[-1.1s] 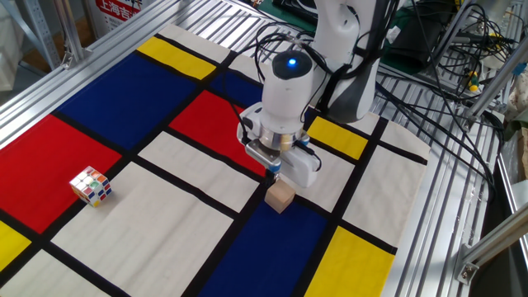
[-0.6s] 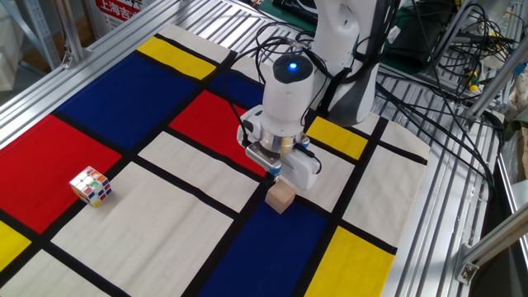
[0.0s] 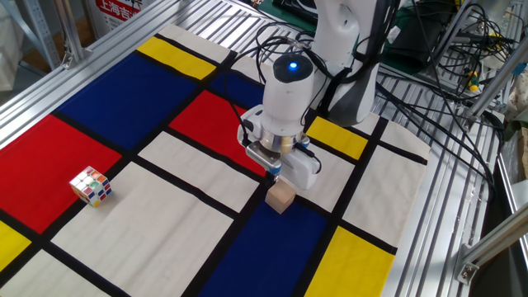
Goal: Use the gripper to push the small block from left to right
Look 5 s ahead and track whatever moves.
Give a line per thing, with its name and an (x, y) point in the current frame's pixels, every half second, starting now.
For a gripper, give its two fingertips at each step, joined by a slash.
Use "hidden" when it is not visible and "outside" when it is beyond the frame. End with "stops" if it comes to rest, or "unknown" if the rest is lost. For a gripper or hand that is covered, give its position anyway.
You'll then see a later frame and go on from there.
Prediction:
gripper: (269, 188)/(269, 188) (269, 187)/(269, 187) (269, 187)/(269, 187) (267, 188)/(267, 188) (267, 192)/(267, 192) (270, 193)/(270, 193) (271, 193)/(271, 193) (265, 187)/(265, 187) (247, 171)/(247, 171) (230, 144)/(230, 144) (220, 119)/(220, 119)

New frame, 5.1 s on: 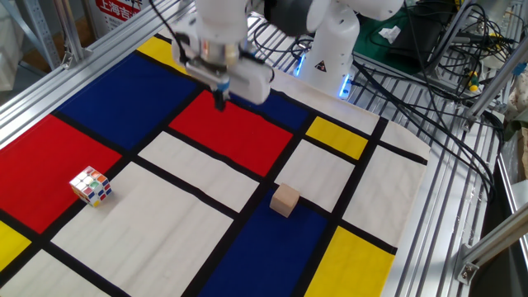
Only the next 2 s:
gripper: (220, 109)/(220, 109) (226, 99)/(226, 99) (228, 105)/(228, 105) (230, 117)/(230, 117) (231, 119)/(231, 119)

